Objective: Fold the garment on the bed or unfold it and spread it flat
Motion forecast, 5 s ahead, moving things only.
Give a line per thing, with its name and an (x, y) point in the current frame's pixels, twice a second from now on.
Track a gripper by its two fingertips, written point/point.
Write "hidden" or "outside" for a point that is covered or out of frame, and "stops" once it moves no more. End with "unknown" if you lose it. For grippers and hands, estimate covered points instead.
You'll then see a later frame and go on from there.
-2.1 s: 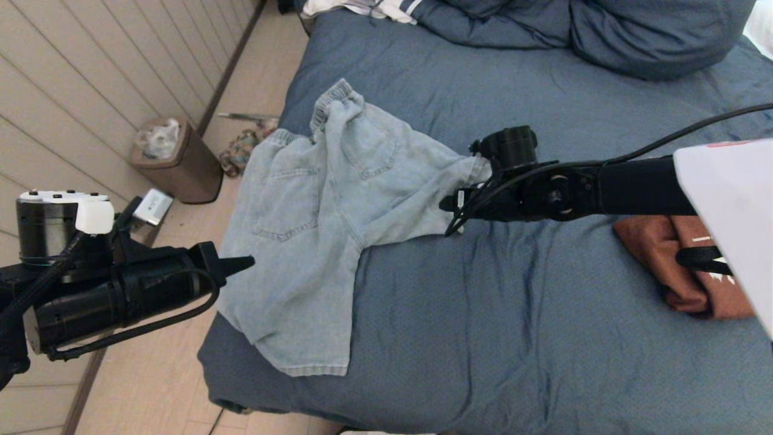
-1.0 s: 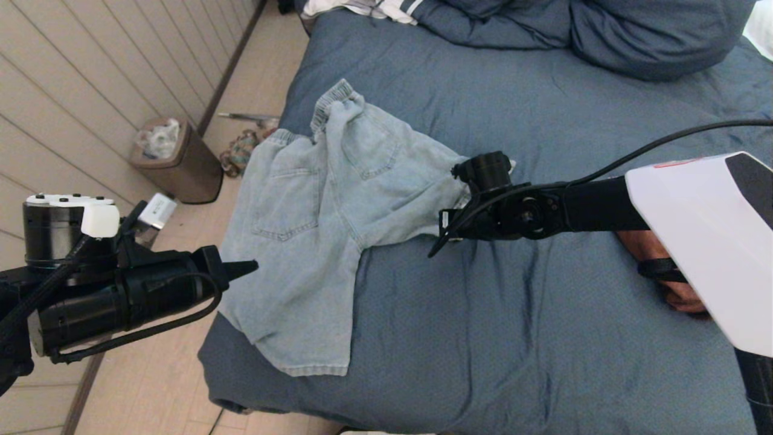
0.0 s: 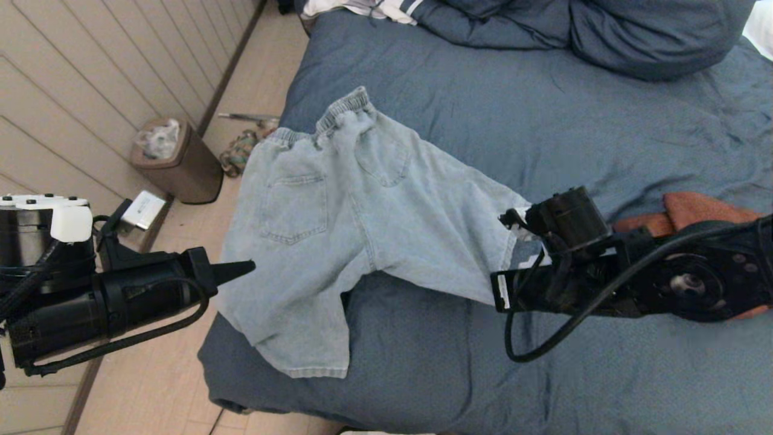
robot's left gripper: (251, 265)/(252, 265) (252, 266)/(253, 265) (254, 267)/(254, 267) (263, 276)/(264, 275) (279, 274)/(280, 274) (269, 272)/(270, 272) (258, 262)/(259, 262) (201, 231)/(202, 230) (188, 300)/(189, 299) (206, 352)/(207, 352) (213, 358)/(214, 357)
robot's right gripper: (497, 292)/(499, 291) (504, 326)/(506, 326) (482, 326)/(508, 321) (503, 288)/(535, 288) (540, 284)/(542, 284) (544, 286)/(546, 286) (545, 287)/(546, 287) (556, 257)/(557, 257) (636, 271)/(639, 272) (668, 286)/(670, 287) (690, 288)/(693, 289)

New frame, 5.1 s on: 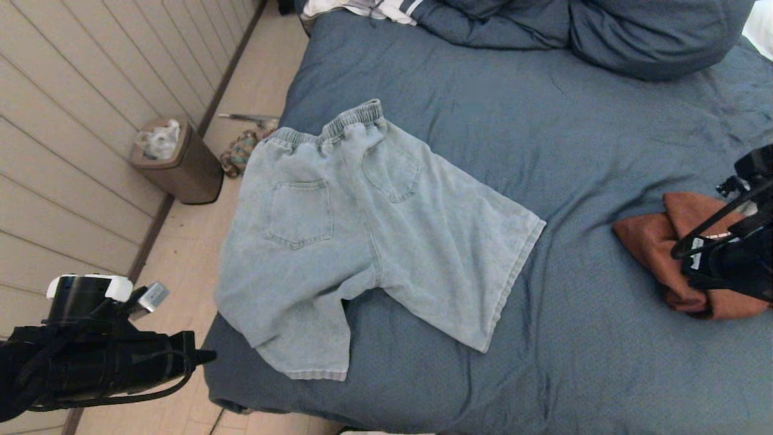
light blue denim shorts: (364, 238) (364, 238) (364, 238) (367, 236) (372, 233) (382, 230) stops
robot's left gripper: (212, 355)/(213, 355) (211, 345)/(212, 345) (243, 331)/(244, 331) (252, 267)/(253, 267) (300, 244)/(301, 244) (341, 267)/(342, 267) (332, 228)/(333, 228) (305, 249)/(306, 249) (303, 265)/(304, 265) (319, 271)/(320, 270) (295, 259)/(325, 250)
robot's right gripper: (689, 285)/(691, 286) (693, 284)/(695, 285) (673, 272)/(676, 273) (657, 262)/(660, 262) (622, 253)/(624, 254) (591, 259)/(593, 260) (579, 270)/(581, 271) (575, 278)/(577, 278) (568, 283)/(570, 283) stops

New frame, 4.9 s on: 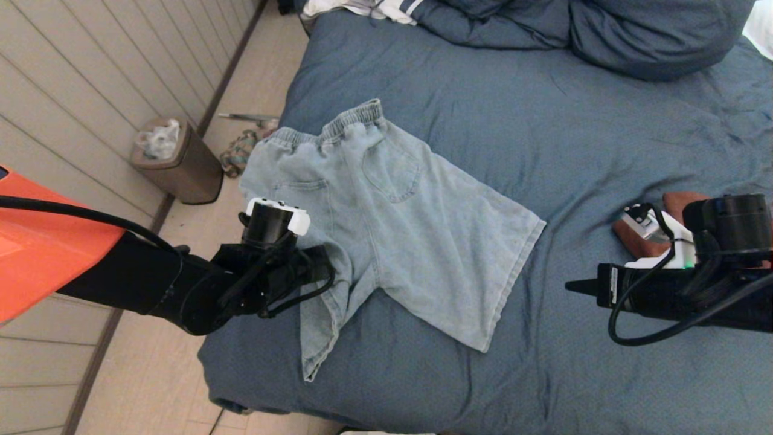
light blue denim shorts: (380, 230) (382, 229) (383, 228) (383, 228) (383, 228) (383, 228) (383, 228) (383, 229) (378, 231) (372, 233) (360, 237)
robot's left gripper: (302, 263)/(326, 257) (294, 250)/(333, 238) (304, 243)/(350, 230) (309, 248)/(359, 235) (305, 252)/(358, 238) (312, 261)/(364, 247) (318, 261)/(369, 247) (331, 253)/(358, 245) (325, 247)/(327, 247) (293, 252)/(295, 252) (187, 276)/(189, 275)
robot's right gripper: (566, 288)/(567, 288) (563, 285)/(565, 286) (558, 289)/(560, 289) (557, 292)/(558, 292) (555, 294)/(557, 294) (554, 296)/(555, 296) (552, 298)/(553, 298) (551, 300)/(552, 300) (551, 304)/(552, 304) stops

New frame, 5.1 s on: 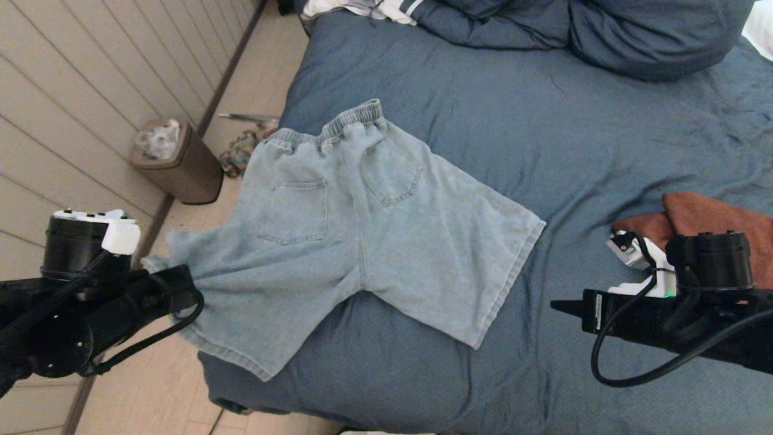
robot's left gripper: (173, 283)/(176, 282) (176, 308)/(186, 305) (143, 312)/(196, 299) (97, 284)/(173, 263) (197, 253)/(231, 244) (320, 252)/(321, 252) (395, 231)/(396, 230) (429, 254)/(430, 254) (436, 274)/(437, 274) stops
robot's right gripper: (551, 307)/(552, 307) (553, 307)/(554, 307) (553, 307)/(555, 307) (556, 304)/(558, 304) (561, 291)/(562, 292) (592, 236)/(594, 236) (628, 191)/(630, 192) (627, 190)/(656, 191) (644, 210)/(699, 202) (634, 226)/(692, 218) (663, 226)/(673, 225)

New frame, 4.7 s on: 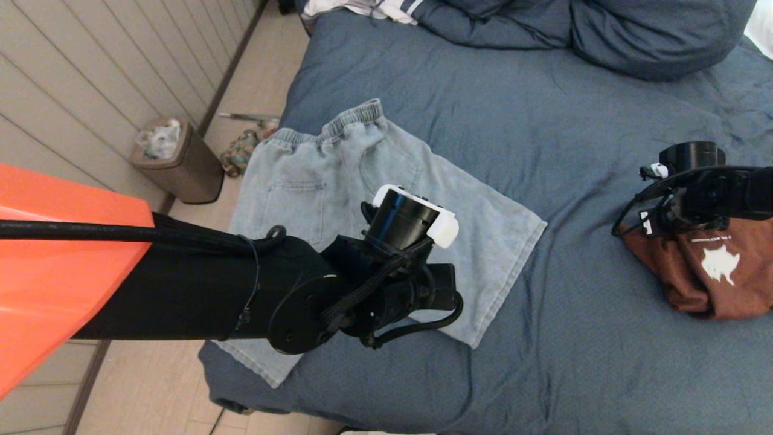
brown shorts with white print: (710, 256) (715, 255) (707, 232) (646, 185) (630, 170) (539, 236) (539, 236) (539, 236) (539, 236) (534, 236) (531, 238)
robot's left gripper: (433, 279)/(435, 279) (433, 278)/(434, 278) (433, 276)/(434, 276) (433, 271)/(434, 271) (433, 270)/(434, 270) (432, 270)/(434, 270) (432, 270)/(434, 270) (432, 271)/(433, 271) (432, 271)/(433, 271) (432, 270)/(433, 270) (430, 258)/(432, 258)
robot's right gripper: (646, 230)/(689, 224) (668, 218)/(671, 218) (645, 177)/(648, 177) (661, 87)/(664, 88) (712, 45)/(715, 46) (661, 63)/(704, 73) (651, 116)/(658, 117) (611, 186)/(613, 186) (552, 225)/(554, 224) (494, 264)/(495, 263) (488, 265)/(490, 265)

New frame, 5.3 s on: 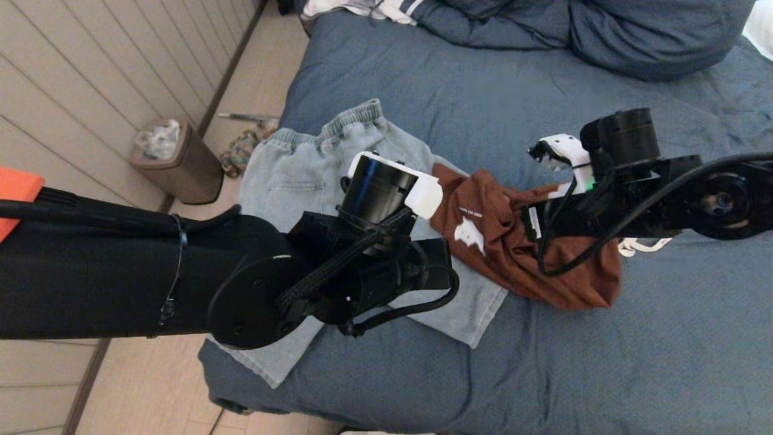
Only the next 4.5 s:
brown shorts with white print: (531, 239) (531, 240) (531, 242) (521, 247) (517, 249) (517, 249) (516, 251) (512, 256) (508, 261) (506, 263)
robot's left gripper: (430, 257)/(432, 257) (430, 245)/(432, 245) (430, 247)/(432, 247) (429, 245)/(431, 245) (428, 237)/(429, 237) (428, 223)/(430, 223) (441, 227)/(443, 227) (446, 232)/(448, 232) stops
robot's right gripper: (521, 219)/(523, 218) (541, 183)/(542, 183) (519, 216)/(521, 216) (510, 262)/(512, 262) (531, 336)/(533, 335) (556, 250)/(558, 250) (550, 239)/(552, 239) (486, 266)/(488, 266) (454, 320)/(456, 320) (460, 349)/(462, 349)

